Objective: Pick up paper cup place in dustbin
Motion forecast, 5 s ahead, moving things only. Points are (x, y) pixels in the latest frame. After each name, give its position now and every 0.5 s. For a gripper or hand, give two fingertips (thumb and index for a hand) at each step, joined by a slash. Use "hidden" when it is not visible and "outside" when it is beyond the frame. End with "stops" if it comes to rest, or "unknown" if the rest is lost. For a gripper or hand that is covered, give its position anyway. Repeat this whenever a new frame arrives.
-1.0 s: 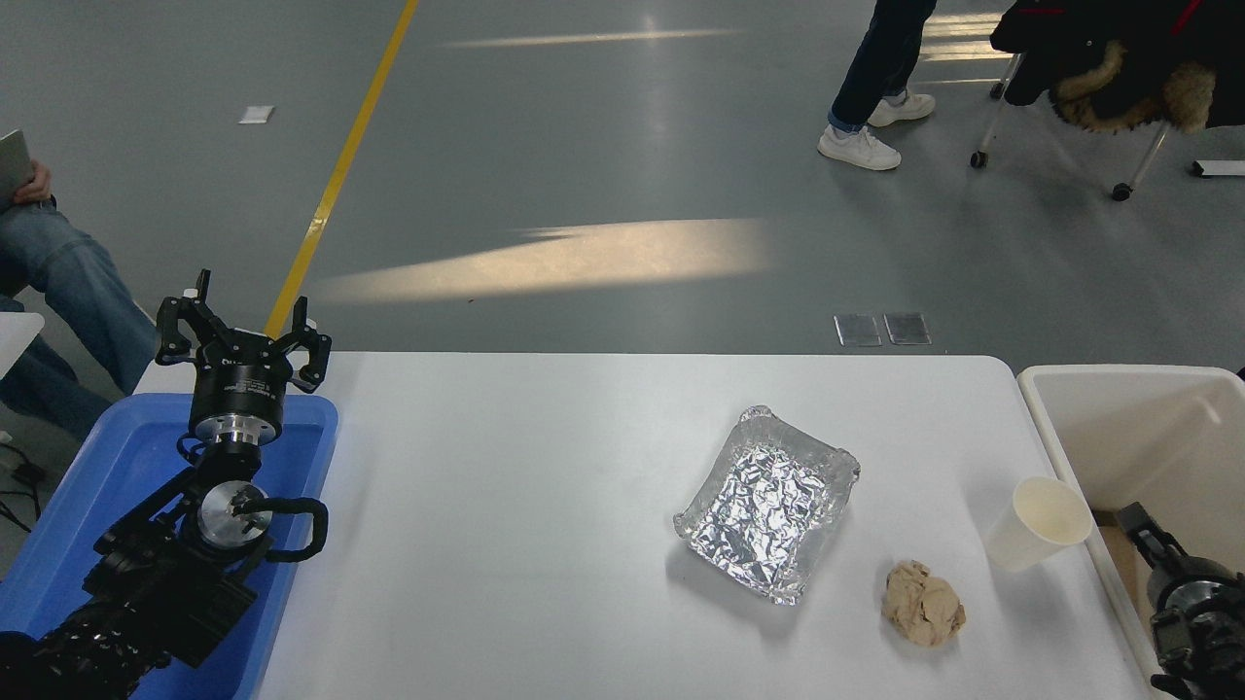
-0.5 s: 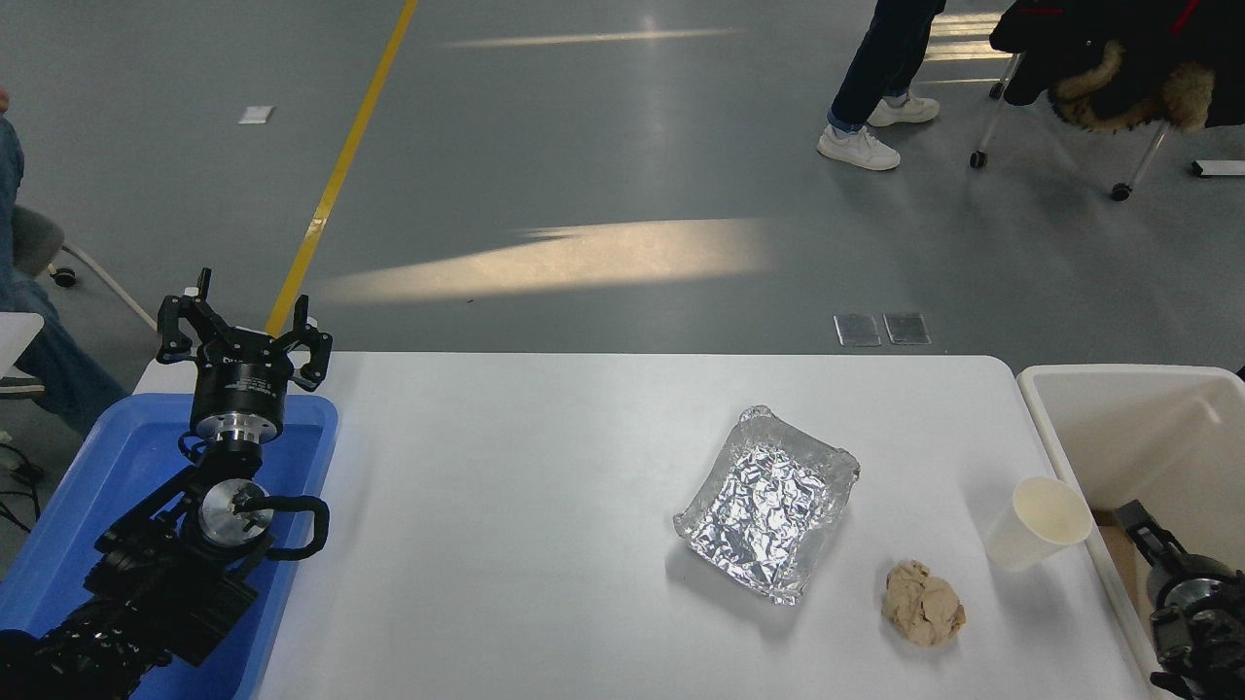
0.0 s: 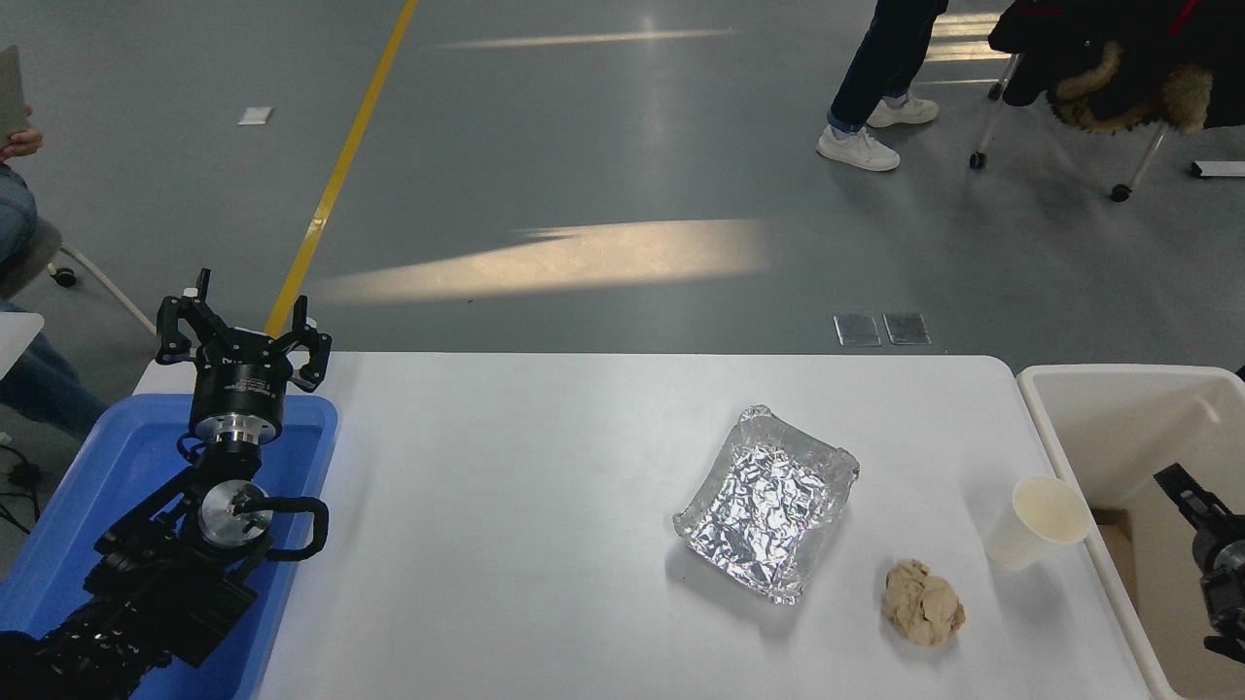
white paper cup: (1039, 525) (1050, 533) (1023, 513) (1033, 519) (1039, 525) (1039, 525) (1039, 525) (1039, 525) (1031, 525) (1058, 502) (1067, 405)
bystander's hand: (27, 130)/(41, 134) (39, 119)/(54, 131) (6, 140)/(14, 148) (19, 132)/(39, 148) stops
robot's right gripper: (1179, 491)/(1240, 557) (1154, 393)/(1229, 448) (1015, 589)/(1120, 636) (906, 258)/(1027, 283) (905, 238)/(1034, 260) (1007, 352)/(1107, 386) (1057, 461)/(1148, 500) (1071, 508)/(1161, 547) (1076, 550)/(1076, 550) (1083, 535)/(1083, 535) (1091, 436)/(1091, 436)

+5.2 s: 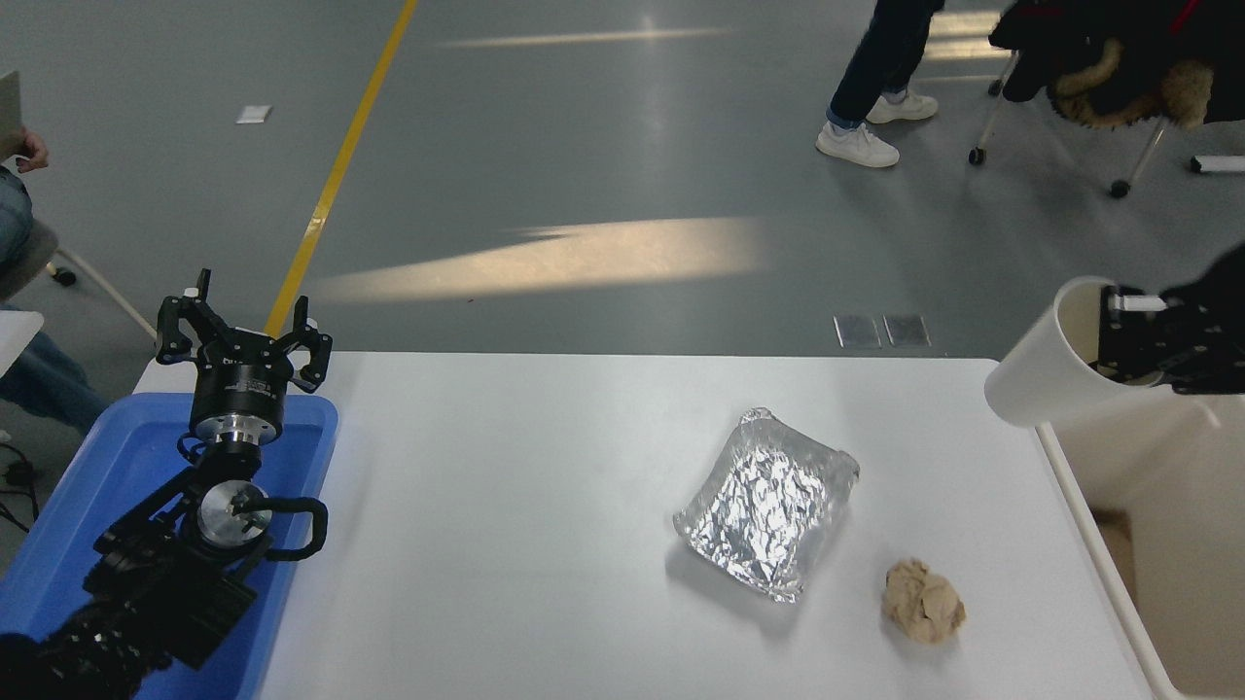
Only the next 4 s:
white paper cup: (1068, 356) (1092, 281) (1159, 379) (1206, 496) (1166, 579) hidden hidden hidden hidden
robot's right gripper: (1095, 381)/(1095, 381) (1096, 281)/(1096, 281) (1210, 399)/(1210, 399) (1237, 523)/(1237, 523) (1208, 554)/outside (1209, 504)/outside (1030, 395)/(1111, 448) (883, 334)/(992, 364) (849, 296)/(976, 313)

